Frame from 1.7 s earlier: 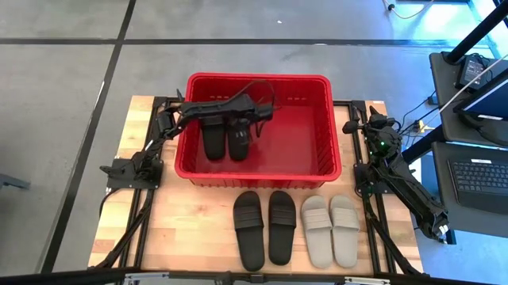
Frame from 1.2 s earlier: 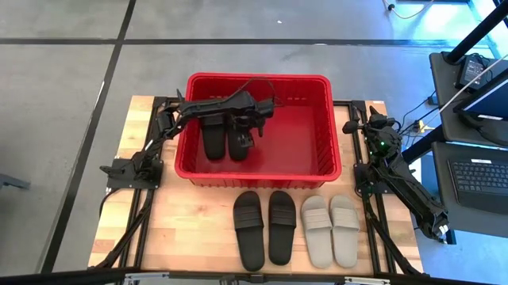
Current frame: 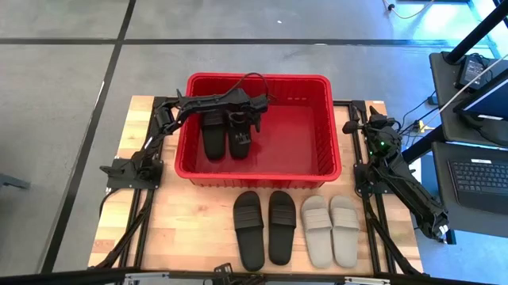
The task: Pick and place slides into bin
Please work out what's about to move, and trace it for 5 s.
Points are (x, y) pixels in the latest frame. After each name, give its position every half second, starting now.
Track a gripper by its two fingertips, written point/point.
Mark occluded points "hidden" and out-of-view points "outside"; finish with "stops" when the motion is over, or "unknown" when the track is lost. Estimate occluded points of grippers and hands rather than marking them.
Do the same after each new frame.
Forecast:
robot's left gripper: (237, 126)/(241, 136) (234, 135)/(237, 145) (248, 124)/(254, 135) (262, 136)/(264, 152) (239, 137)/(241, 153) (205, 133)/(206, 147) (195, 135)/(196, 149) (192, 142)/(191, 157) (179, 139)/(176, 153) (180, 141)/(178, 155) (181, 143)/(179, 157)
robot's right gripper: (354, 108)/(369, 107) (354, 108)/(369, 107) (354, 108)/(369, 107) (353, 108)/(368, 107) (346, 110)/(360, 106) (364, 99)/(374, 92) (352, 81)/(354, 70) (285, 109)/(278, 92) (267, 184)/(263, 162) (296, 225)/(298, 207) (333, 236)/(343, 220)

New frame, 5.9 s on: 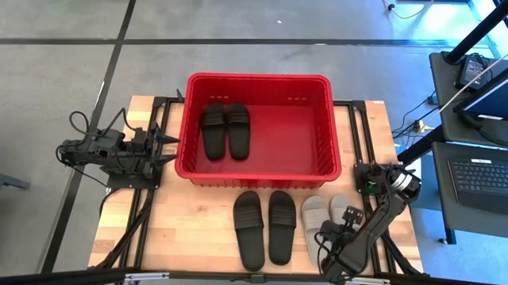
light grey slide sandal: (344, 230) (344, 229) (344, 231) (338, 250) (324, 260) (295, 234) (265, 165) (275, 123) (298, 121) stops
light grey slide sandal: (317, 231) (317, 231) (317, 232) (310, 237) stops
robot's right gripper: (343, 232)/(349, 217) (348, 222)/(352, 213) (349, 225)/(349, 225) (347, 238)/(347, 238) (336, 253)/(336, 253) (297, 227)/(297, 227) (276, 151)/(276, 151) (284, 111)/(284, 111) (306, 112)/(306, 112) stops

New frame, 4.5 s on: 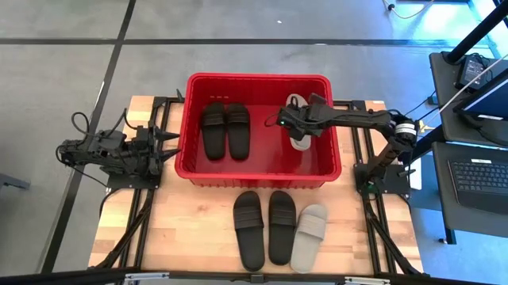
robot's right gripper: (304, 112)/(304, 112) (305, 110)/(305, 110) (306, 120)/(307, 120) (308, 120)/(308, 120) (307, 117)/(307, 117) (308, 113)/(308, 113) (306, 110)/(306, 110) (306, 109)/(306, 109) (304, 112)/(306, 109) (306, 116)/(309, 107) (306, 124)/(308, 115)

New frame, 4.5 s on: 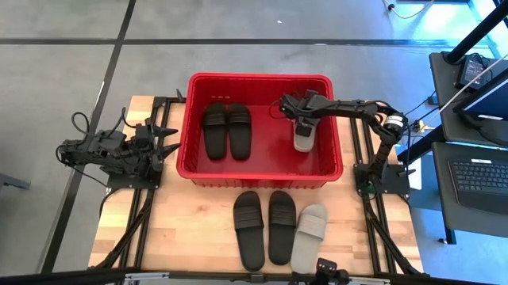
robot's right gripper: (306, 116)/(309, 107) (306, 124)/(308, 115) (311, 126)/(312, 117) (314, 122)/(315, 112) (310, 130)/(312, 121) (301, 115)/(305, 106) (269, 136)/(273, 125) (291, 214)/(291, 201) (309, 241)/(313, 229) (312, 237)/(316, 226) (313, 235)/(317, 224)

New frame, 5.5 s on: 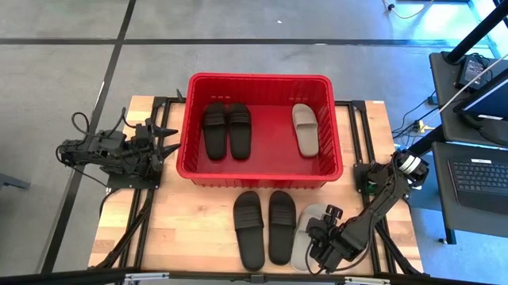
light grey slide sandal: (309, 237) (313, 229) (315, 227) (317, 233) (303, 213) (277, 171) (279, 135) (277, 124) (280, 126) stops
robot's right gripper: (314, 235)/(318, 225) (319, 222)/(322, 216) (322, 218)/(322, 217) (323, 221)/(323, 221) (309, 230)/(309, 230) (282, 162)/(282, 162) (286, 114)/(286, 114) (278, 109)/(278, 109) (282, 116)/(282, 116) (286, 119)/(286, 119) (287, 121)/(288, 117)

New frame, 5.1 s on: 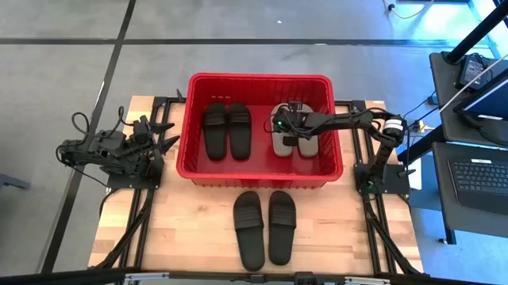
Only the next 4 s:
robot's right gripper: (287, 122)/(288, 117) (286, 125)/(288, 114) (284, 129)/(286, 118) (282, 131)/(284, 120) (272, 126)/(275, 114) (256, 161)/(258, 146) (276, 219)/(275, 202) (281, 225)/(281, 208) (303, 224)/(298, 207)

